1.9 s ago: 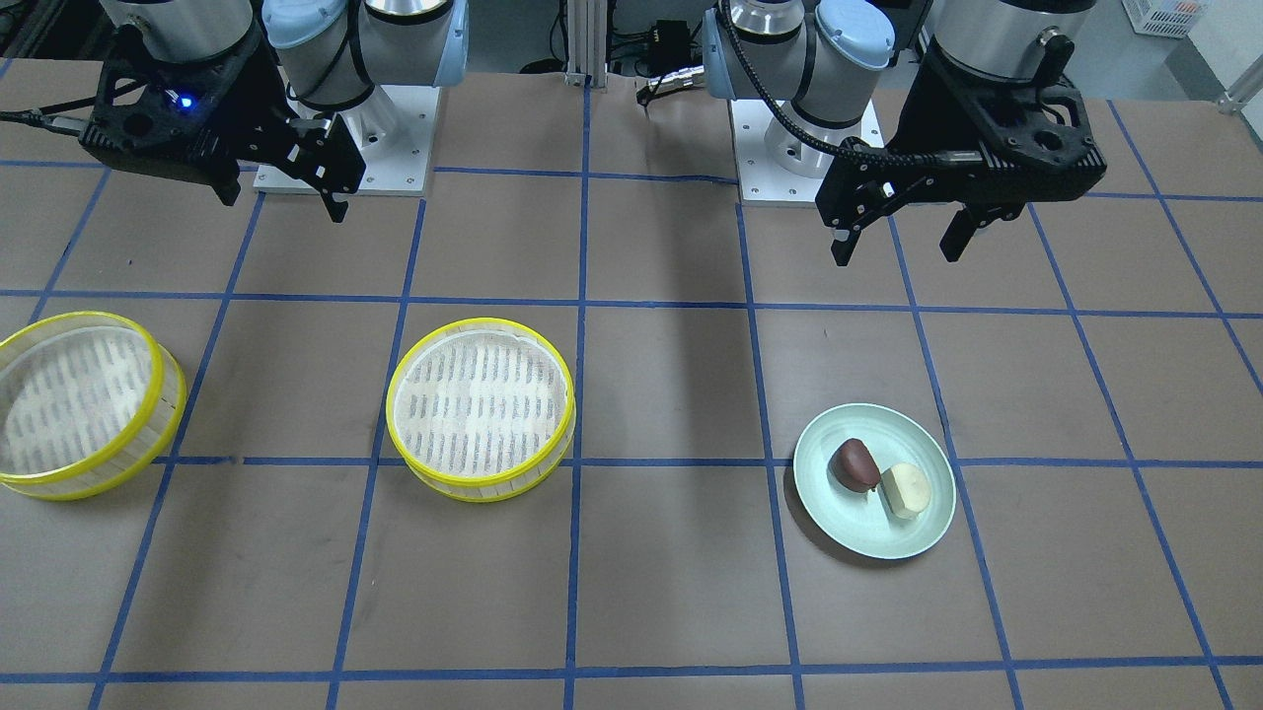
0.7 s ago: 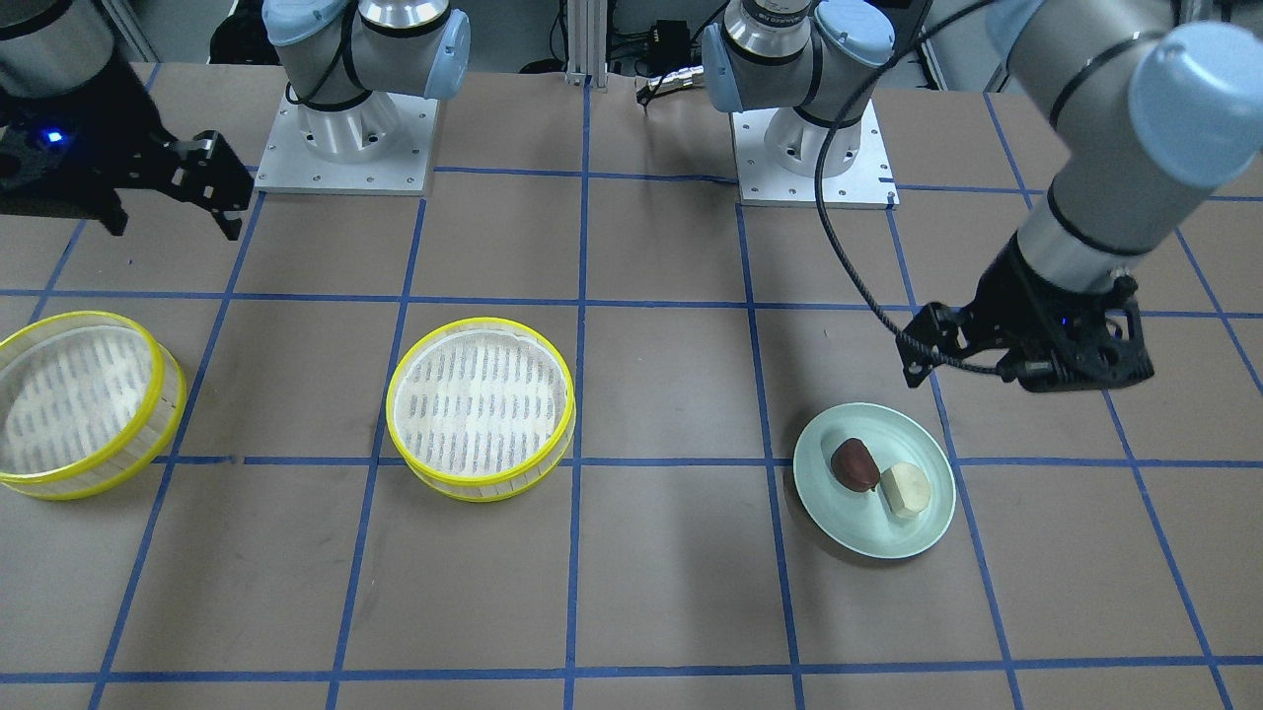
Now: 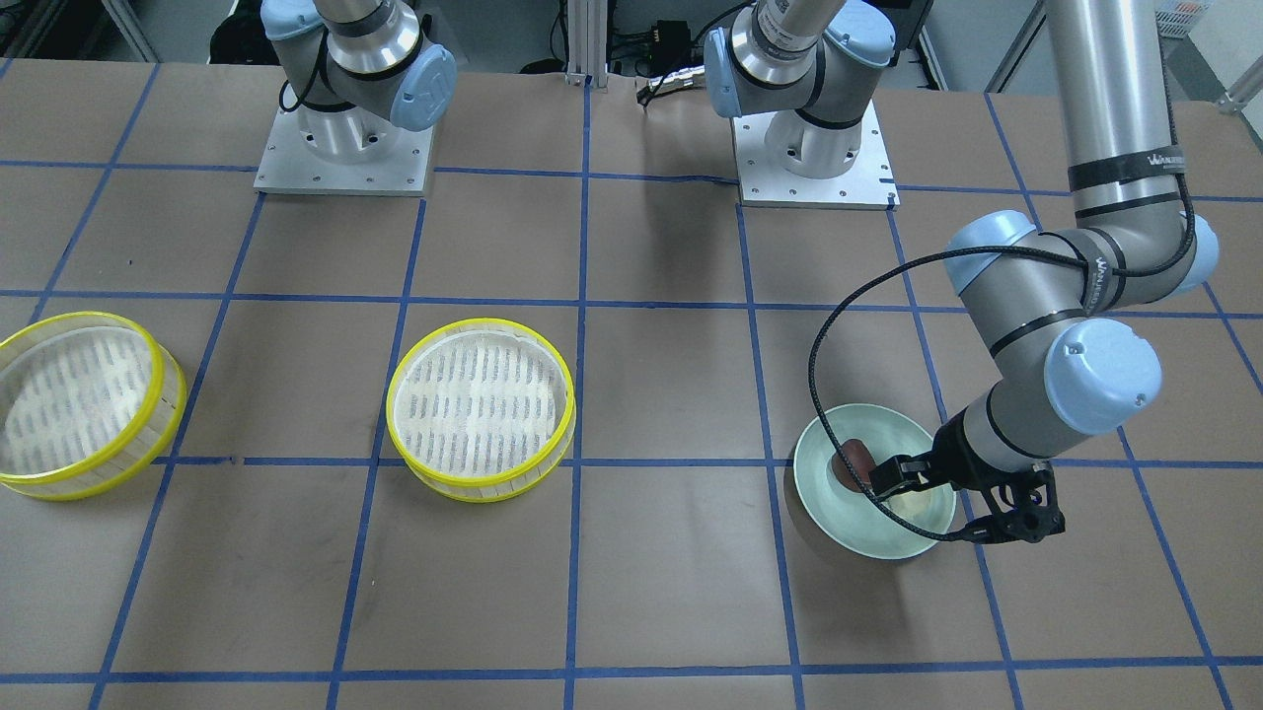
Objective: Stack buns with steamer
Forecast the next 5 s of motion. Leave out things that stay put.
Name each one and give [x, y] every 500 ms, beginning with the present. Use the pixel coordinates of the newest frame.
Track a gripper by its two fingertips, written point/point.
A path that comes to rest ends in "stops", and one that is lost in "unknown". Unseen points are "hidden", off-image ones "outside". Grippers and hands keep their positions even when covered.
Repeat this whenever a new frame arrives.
yellow-rimmed steamer tray: [79, 404] [79, 404] [79, 404] [75, 386] [70, 362] [65, 338] [87, 304] [118, 282] [148, 273] [199, 306] [246, 337]
white bun: [906, 489] [906, 489] [906, 489] [868, 474] [819, 454] [770, 434] [655, 409] hidden hidden hidden hidden
robot's left gripper: [948, 482]/[880, 492] [943, 489]/[880, 503] [926, 491]/[873, 502] [907, 495]/[892, 498] [911, 489]/[904, 490] [810, 437]/[803, 439] [635, 399]/[628, 400] [547, 394]/[541, 395] [509, 391]/[501, 392] [530, 386]/[471, 390] [536, 383]/[463, 388]
robot's right gripper: outside outside outside outside outside outside outside [7, 284]/outside [27, 276]/[17, 277] [48, 296]/[38, 297] [148, 348]/[139, 349]

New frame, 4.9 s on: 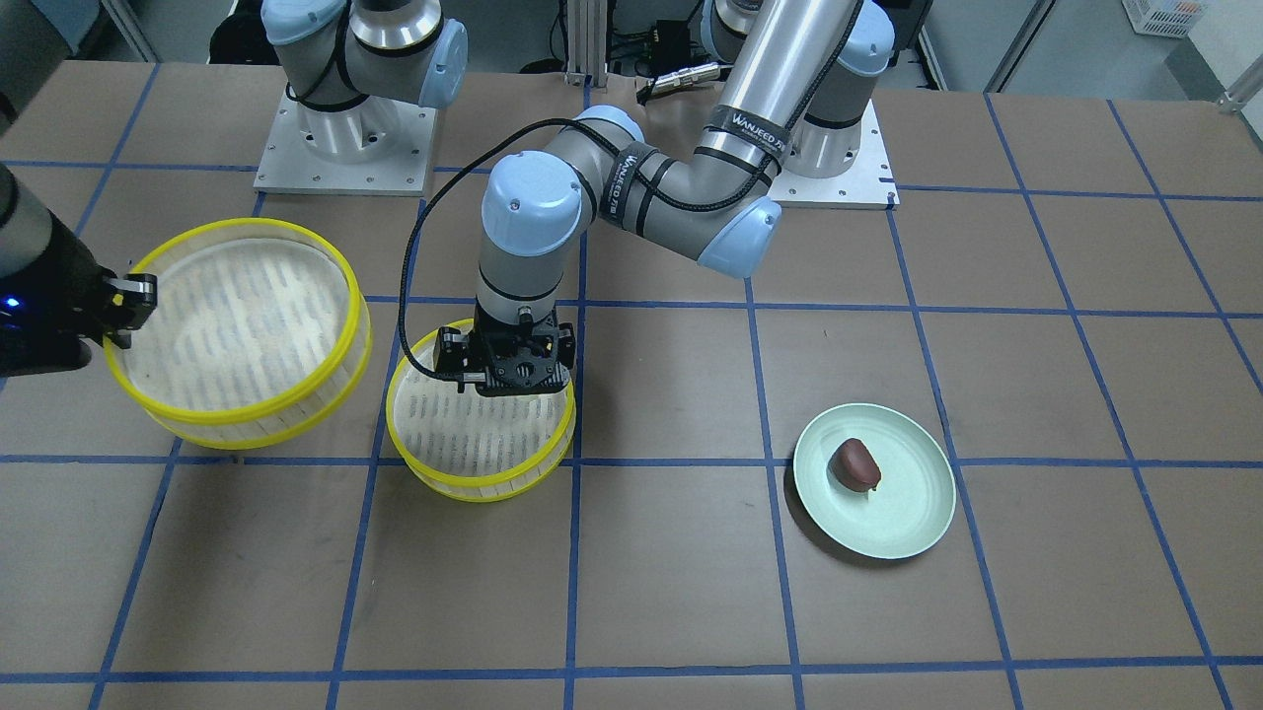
yellow-rimmed steamer tray: [239, 333] [266, 348] [294, 363] [385, 376] [436, 381] [458, 382] [476, 383] stops
brown bun: [855, 465] [855, 465] [855, 465] [855, 465] [855, 465] [855, 465] [856, 466] [862, 471] [868, 476] [805, 450] [704, 409]
robot's left gripper: [536, 383]/[464, 388] [537, 382]/[463, 385] [614, 405]/[535, 403] [766, 426]/[687, 419] [876, 450]/[801, 441] [909, 470]/[837, 468] [889, 469]/[826, 473] [864, 466]/[835, 469] [862, 474]/[855, 475] [826, 450]/[817, 450] [668, 397]/[660, 398]
robot's right gripper: [119, 336]/[110, 337] [176, 361]/[167, 362] [185, 367]/[176, 368] [277, 378]/[269, 379] [364, 388]/[357, 388] [379, 390]/[372, 391] [381, 388]/[373, 389] [383, 386]/[374, 387] [393, 382]/[344, 385] [378, 311]/[281, 313] [343, 242]/[234, 241]

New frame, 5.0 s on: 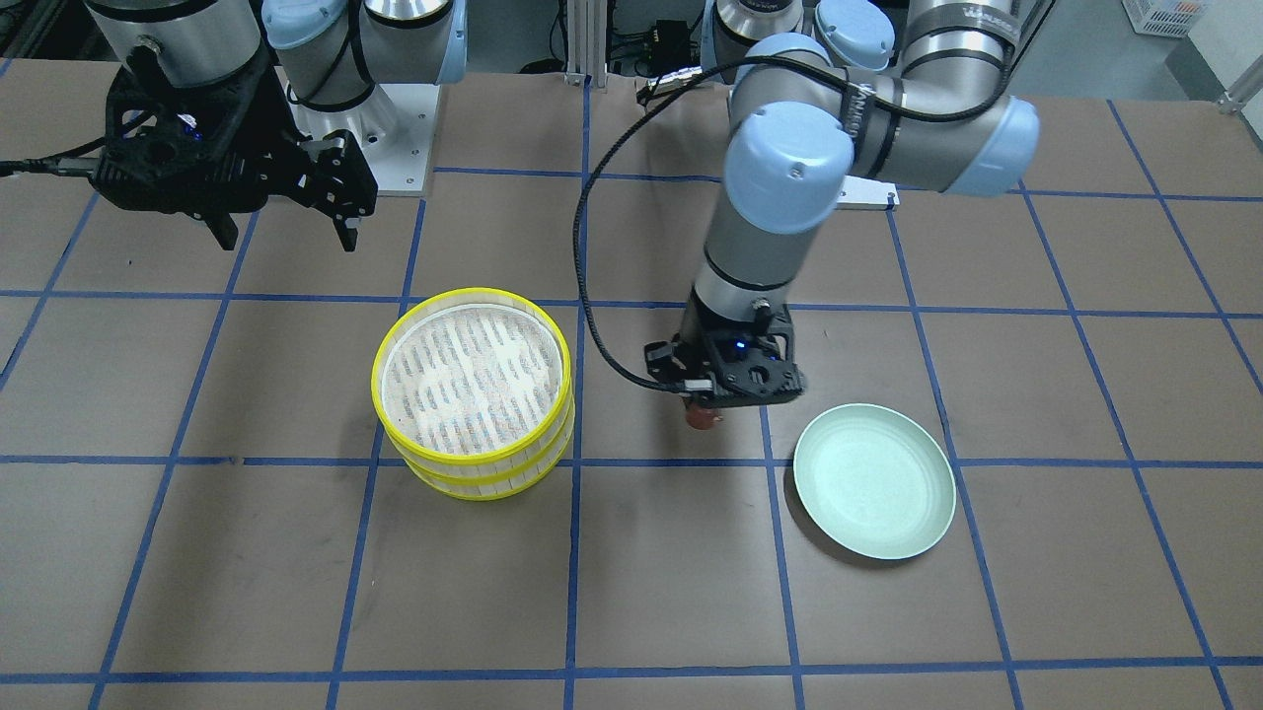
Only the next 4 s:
brown bun: [703, 408] [617, 382] [532, 355] [520, 359] stops
robot's left gripper: [665, 397]/[657, 398] [566, 363]/[557, 364] [540, 345]/[512, 349] [551, 338]/[479, 350] [594, 347]/[510, 351] [761, 352]/[672, 353] [873, 306]/[777, 306] [881, 267]/[781, 264] [883, 266]/[783, 264]
robot's right gripper: [342, 242]/[233, 241] [308, 242]/[201, 238] [302, 243]/[190, 238] stops

